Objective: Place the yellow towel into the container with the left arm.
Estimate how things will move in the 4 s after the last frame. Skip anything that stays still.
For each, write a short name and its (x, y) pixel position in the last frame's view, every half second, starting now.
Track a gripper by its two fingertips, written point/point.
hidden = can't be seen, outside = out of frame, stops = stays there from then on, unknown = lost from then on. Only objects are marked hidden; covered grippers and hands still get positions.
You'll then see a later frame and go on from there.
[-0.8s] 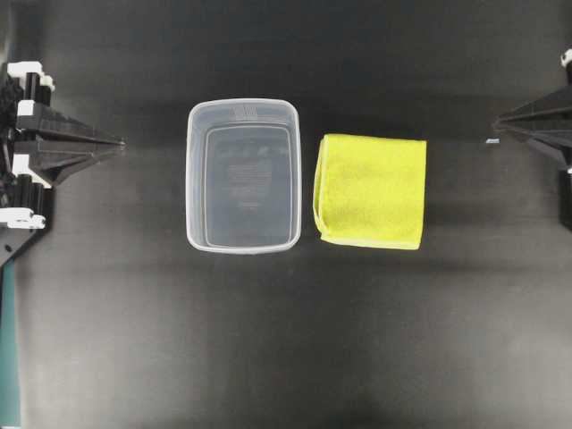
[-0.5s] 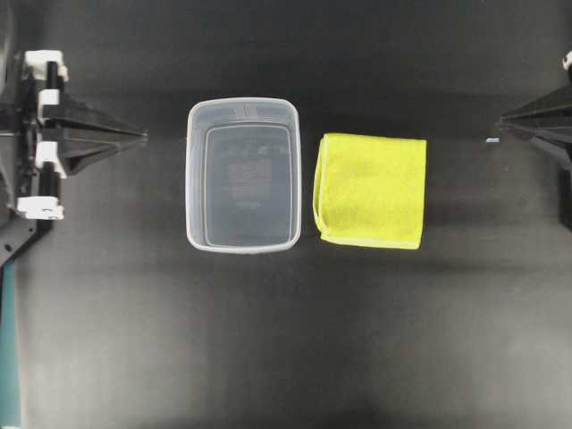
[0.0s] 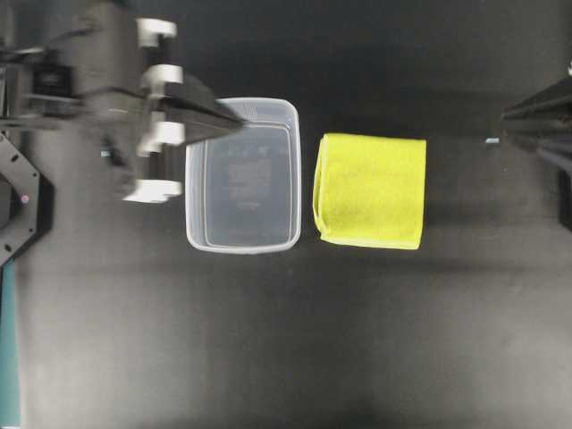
yellow towel: (371, 191) (371, 191) (371, 191) (371, 191) (369, 190) (349, 157) (316, 137) (253, 161) (255, 164)
robot's left gripper: (240, 117)/(240, 124) (341, 121)/(341, 128) (383, 118)/(379, 182) (379, 163)/(368, 218) (370, 188)/(366, 205) (399, 170)/(398, 179) (309, 114)/(308, 124) (251, 147)/(250, 156) (249, 151)/(247, 160)
robot's right gripper: (511, 137)/(507, 108) (566, 152)/(553, 77) outside outside outside outside outside stops

